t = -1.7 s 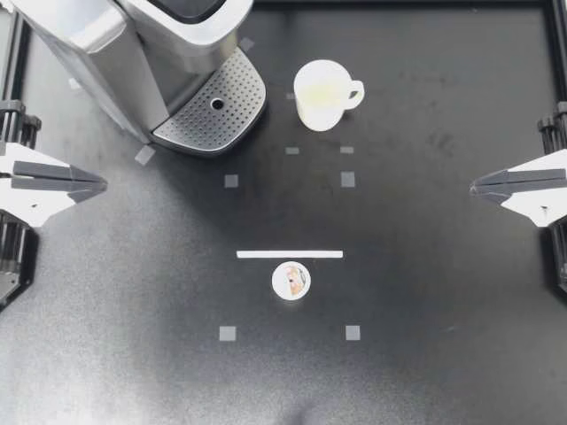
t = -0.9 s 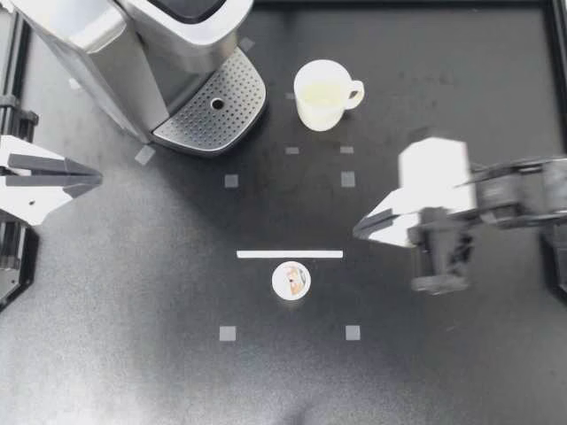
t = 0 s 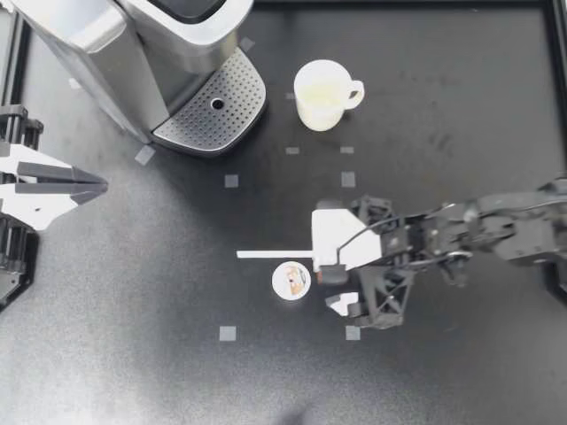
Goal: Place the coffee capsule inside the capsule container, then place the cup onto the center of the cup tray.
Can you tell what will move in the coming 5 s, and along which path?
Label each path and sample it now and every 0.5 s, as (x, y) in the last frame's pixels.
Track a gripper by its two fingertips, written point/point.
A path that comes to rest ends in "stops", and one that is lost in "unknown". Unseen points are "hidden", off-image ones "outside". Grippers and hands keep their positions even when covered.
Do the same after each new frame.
coffee capsule: (291, 281) (291, 281) (291, 281) (289, 279) (295, 274) (315, 267) (327, 264) stops
robot's left gripper: (98, 184)/(97, 193) (98, 184)/(97, 192) (98, 184)/(97, 193) (98, 184)/(97, 193) (166, 152)/(166, 159) (191, 98)/(193, 106) (207, 78)/(209, 85) (222, 74)/(223, 79) (209, 58)/(210, 63) (210, 41)/(211, 46) (203, 23)/(204, 28)
robot's right gripper: (335, 305)/(332, 241) (312, 309)/(310, 245) (296, 309)/(294, 246) (292, 298)/(291, 259) (293, 291)/(292, 247) (316, 285)/(316, 242) (329, 280)/(329, 237) stops

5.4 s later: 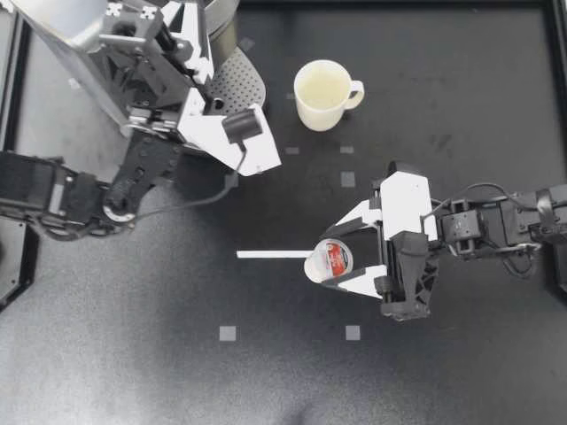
coffee capsule: (329, 261) (324, 261) (320, 260) (311, 234) (295, 169) (284, 48) (263, 21) (239, 17) (231, 15) (224, 17) (222, 18)
silver coffee machine lid: (175, 3) (169, 2) (162, 1) (157, 1) stops
robot's right gripper: (332, 277)/(331, 233) (331, 276)/(331, 233) (325, 276)/(325, 232) (317, 274)/(316, 229) (306, 188)/(311, 139) (296, 49)/outside (258, 33)/outside (235, 34)/outside (231, 29)/outside (221, 34)/outside (209, 45)/outside

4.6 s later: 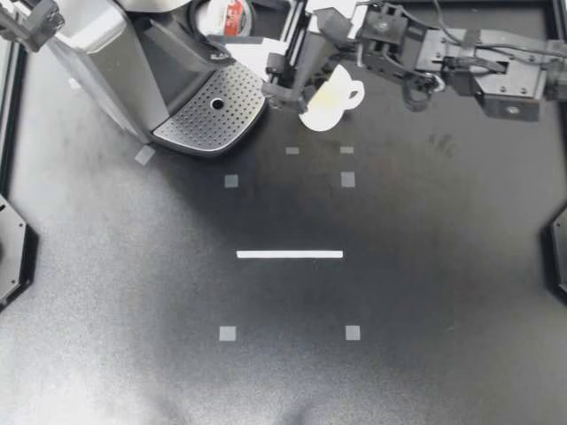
silver coffee machine lid: (156, 0) (156, 0) (156, 0) (156, 0) (156, 0) (156, 0) (157, 1) (165, 2) (177, 5) (181, 7) (187, 12)
robot's left gripper: outside outside outside outside outside outside outside outside outside outside/(169, 3) (189, 19)/(193, 25)
robot's right gripper: (218, 36)/outside (209, 44)/outside (206, 42)/outside (234, 63)/outside (275, 108)/(291, 44) (285, 112)/(300, 48) (287, 111)/(302, 46) (287, 110)/(302, 45) (288, 110)/(303, 44) (290, 110)/(306, 44) (299, 108)/(314, 41)

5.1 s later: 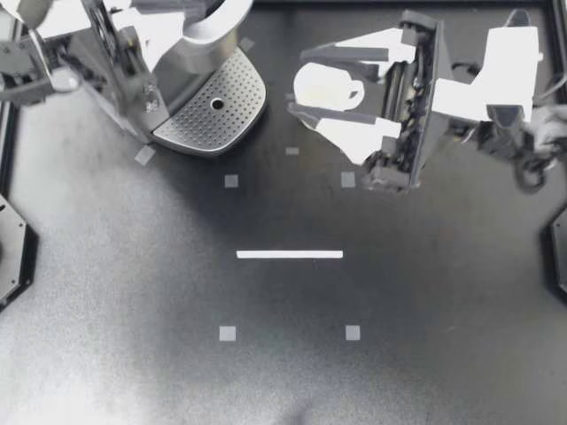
white cup: (324, 95) (324, 95) (324, 95) (324, 95) (324, 95) (324, 95) (324, 95) (325, 93) (325, 91) (291, 93) (260, 93)
robot's left gripper: (191, 12)/(194, 18) outside outside outside outside outside outside outside outside outside outside/(79, 2)
robot's right gripper: (302, 108)/(317, 40) (336, 64)/outside (377, 53)/outside (368, 81)/(367, 34) (359, 95)/(359, 52) (358, 102)/(359, 61) (357, 99)/(358, 71) (357, 93)/(358, 78) (357, 91)/(358, 83) (323, 94)/(324, 87) (293, 92)/(293, 85)

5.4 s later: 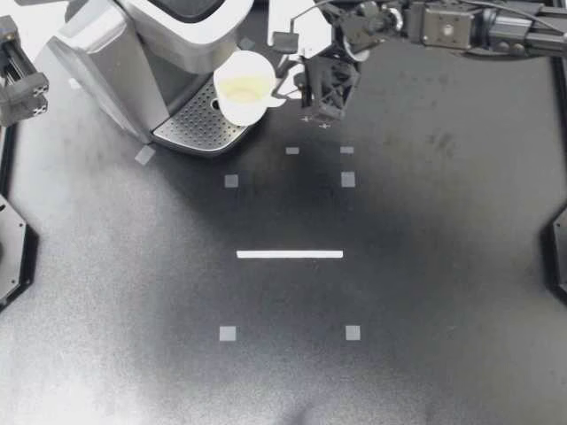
white cup: (246, 88) (239, 88) (232, 88) (224, 88) stops
robot's left gripper: outside/(80, 3) outside/(81, 4) outside/(81, 4) outside/(82, 6) outside/(81, 5) outside outside outside outside outside outside
robot's right gripper: (280, 88)/(281, 81) (270, 86)/(270, 79) (259, 82)/(260, 75) (257, 93)/(258, 68) (257, 103)/(261, 60) (293, 100)/(300, 54) (314, 107)/(321, 73) (309, 130)/(314, 97) stops

